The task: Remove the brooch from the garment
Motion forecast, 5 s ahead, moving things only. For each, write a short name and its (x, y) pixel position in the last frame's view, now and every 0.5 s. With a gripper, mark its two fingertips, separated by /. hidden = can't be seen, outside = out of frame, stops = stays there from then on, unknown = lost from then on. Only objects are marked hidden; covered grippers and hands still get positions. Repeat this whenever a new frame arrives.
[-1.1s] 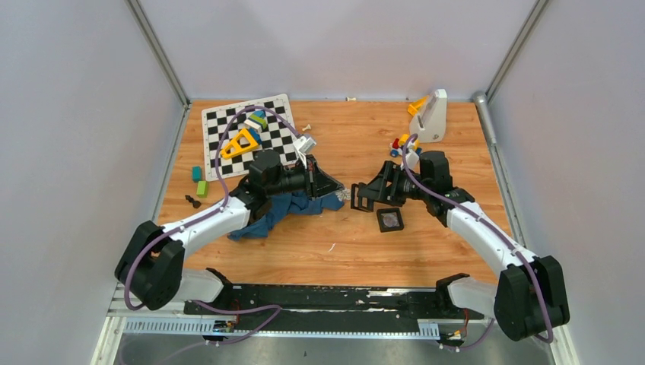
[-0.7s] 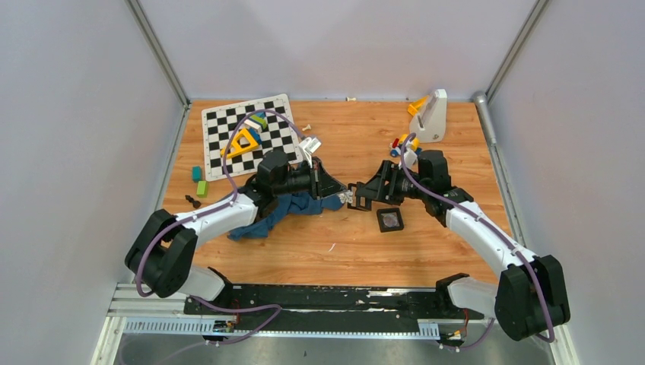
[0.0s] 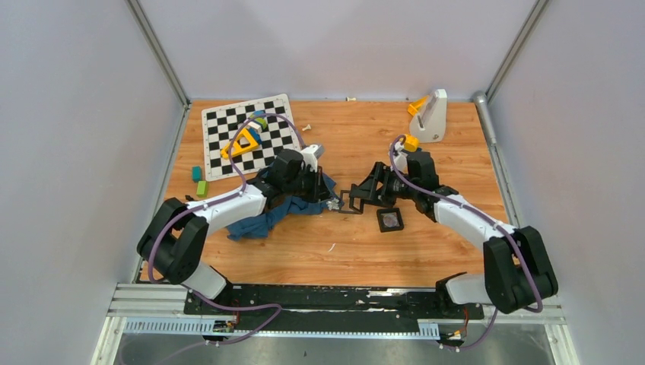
small silver brooch: (333, 205) (322, 203) (325, 193) (330, 187) (332, 189) (333, 194) (335, 195) (337, 196) (339, 198) (341, 204) (342, 209)
black square display case: (351, 202) (348, 207) (340, 209) (337, 209) (334, 206) (334, 203) (334, 201) (336, 199) (338, 200) (341, 205) (342, 210)
robot's left gripper: (333, 196)/(333, 196) (323, 192)/(323, 192) (324, 191)/(324, 191) (328, 183)/(328, 183) (328, 186)/(328, 186) (332, 190)/(332, 190) (335, 195)/(335, 195) (332, 198)/(337, 208) (324, 186)/(339, 210) (335, 193)/(344, 220) (336, 193)/(344, 220)
robot's right gripper: (351, 194)/(362, 200) (348, 197)/(360, 205) (342, 195)/(350, 204) (340, 195)/(347, 206) (339, 191)/(345, 203) (338, 187)/(344, 200) (338, 185)/(344, 197) (342, 180)/(347, 193) (343, 184)/(350, 196) (345, 191)/(352, 201) (346, 198)/(352, 206)

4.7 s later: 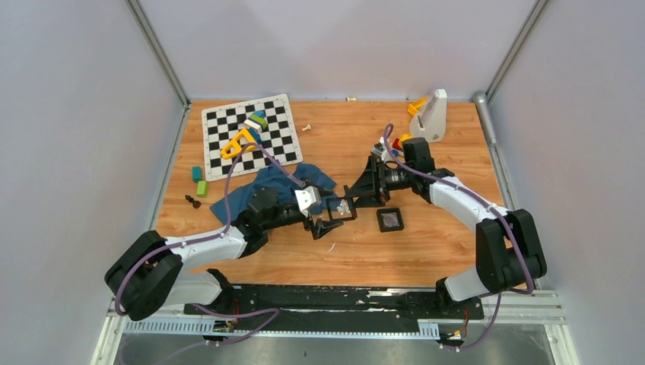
small silver brooch: (342, 208) (343, 210) (353, 200) (358, 201) (359, 202) (361, 204) (381, 197) stops
black square display case: (342, 209) (342, 212) (351, 201) (358, 201) (359, 202) (361, 204) (381, 197) stops
yellow triangular toy: (240, 145) (240, 145) (240, 145) (240, 145) (240, 145) (240, 145) (240, 145) (240, 145) (240, 145) (240, 145) (250, 132)
robot's left gripper: (334, 195)/(343, 222) (337, 196)/(344, 222) (332, 189)/(343, 216) (326, 188)/(339, 213) (322, 188)/(337, 212) (306, 177)/(326, 196) (301, 178)/(322, 195) (252, 164)/(280, 170) (211, 170)/(238, 167) (210, 172)/(236, 170) (236, 151)/(259, 155)
robot's right gripper: (347, 195)/(353, 204) (346, 199)/(352, 207) (349, 188)/(362, 196) (352, 190)/(372, 201) (347, 190)/(371, 196) (351, 195)/(374, 198) (377, 183)/(403, 189) (406, 151)/(435, 162) (424, 173)/(452, 180) stops

